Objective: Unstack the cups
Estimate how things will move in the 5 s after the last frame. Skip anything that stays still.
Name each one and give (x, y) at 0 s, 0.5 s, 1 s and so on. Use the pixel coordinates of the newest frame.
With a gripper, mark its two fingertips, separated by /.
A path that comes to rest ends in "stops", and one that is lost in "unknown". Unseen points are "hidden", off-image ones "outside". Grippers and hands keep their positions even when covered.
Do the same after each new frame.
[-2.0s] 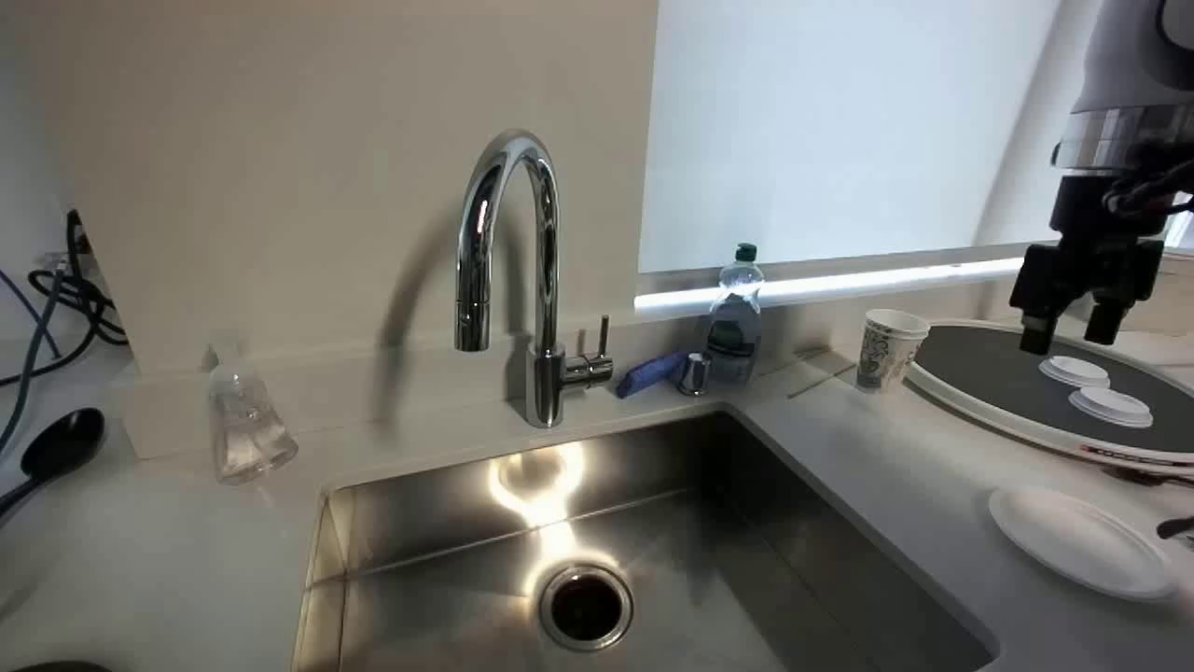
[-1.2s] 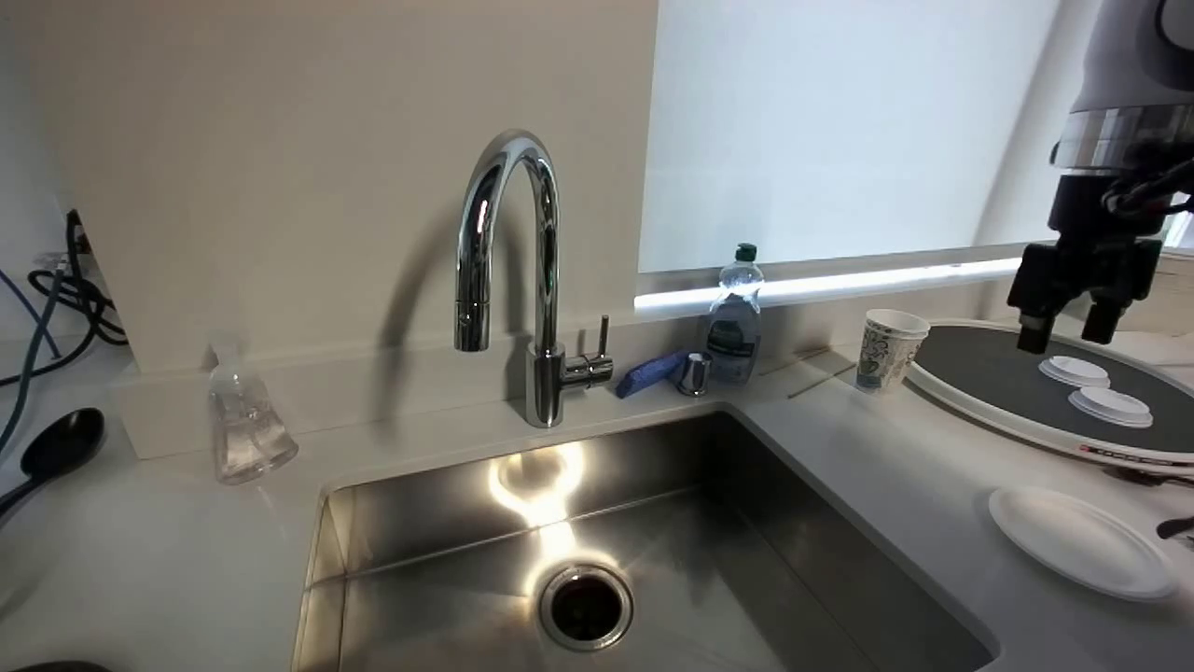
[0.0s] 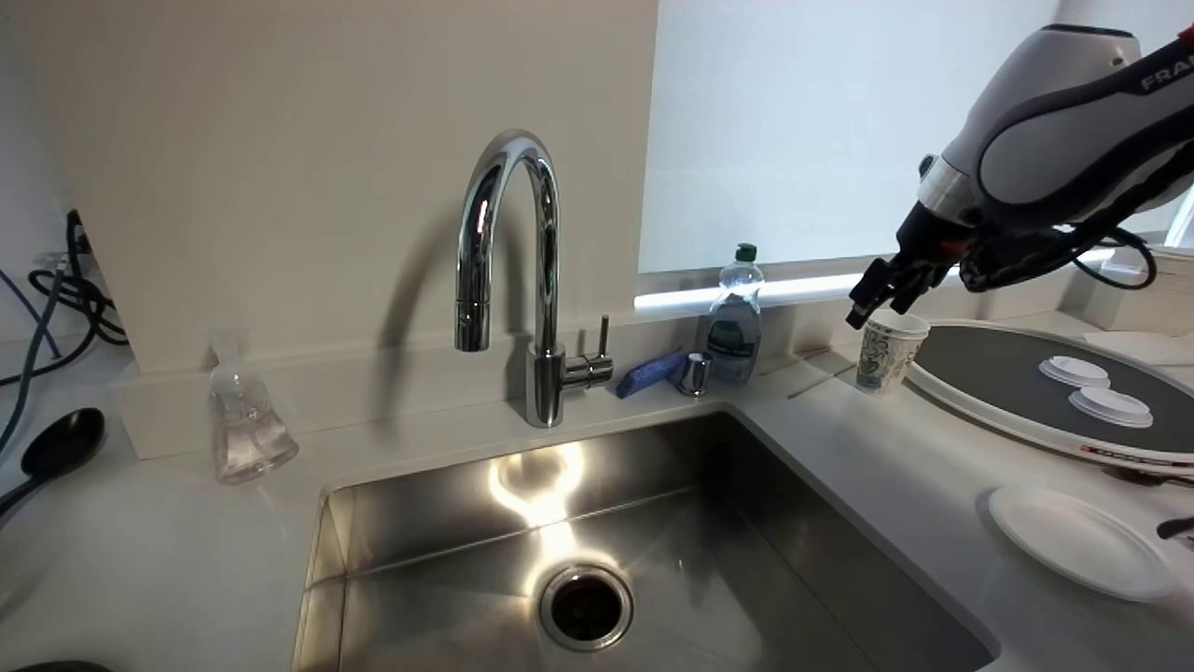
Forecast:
patterned paper cup: (890, 347) (890, 347) (890, 347) (890, 347) (890, 347) (890, 347) (890, 347) (890, 344) (888, 331) (886, 313) (893, 292)
gripper: (894, 310)/(854, 325) (896, 311)/(856, 326) (904, 311)/(865, 328) (891, 312)/(861, 326) (879, 314)/(867, 319) (896, 304)/(862, 319) (884, 313)/(864, 321) (874, 313)/(873, 314) (874, 301)/(873, 301) (872, 284)/(871, 284) (876, 263)/(876, 264)

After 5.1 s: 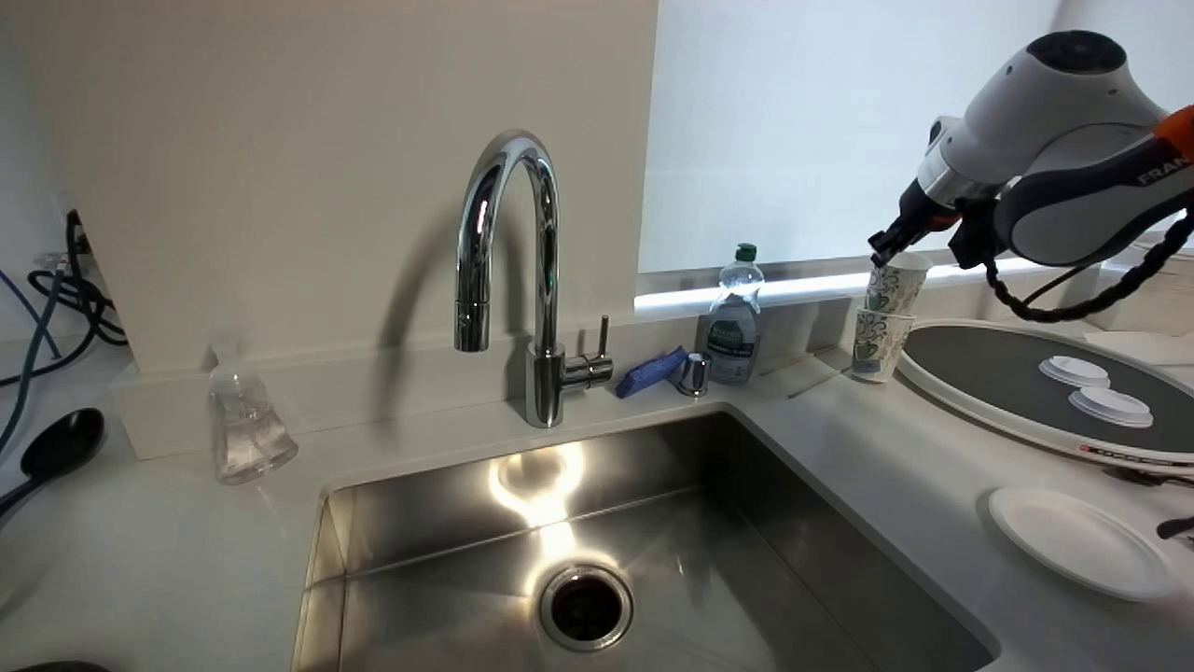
patterned paper cup: (894, 289) (899, 275) (905, 260) (929, 256) (963, 275) (973, 302) (972, 334) (952, 358) (943, 368) (937, 377) (930, 390)
gripper: (877, 262)/(876, 262) (881, 252)/(880, 253) (885, 236)/(884, 236) (911, 219)/(910, 220) (946, 237)/(945, 238) (954, 258)/(953, 259) (952, 292)/(951, 293) (933, 315)/(932, 316) (924, 329)/(923, 329) (922, 336)/(920, 337) (913, 351)/(912, 352)

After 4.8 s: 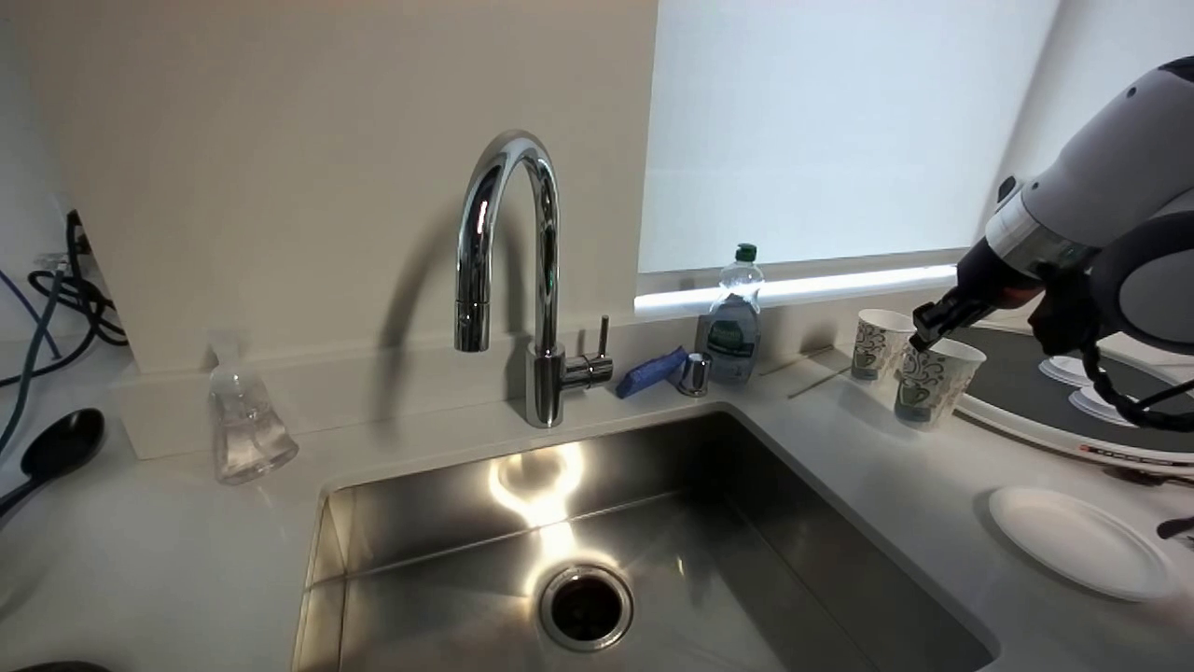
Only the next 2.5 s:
gripper: (917, 345)/(916, 345) (909, 360)/(907, 361) (922, 354)/(890, 367) (930, 334)/(878, 349) (919, 322)/(869, 334) (943, 309)/(891, 321)

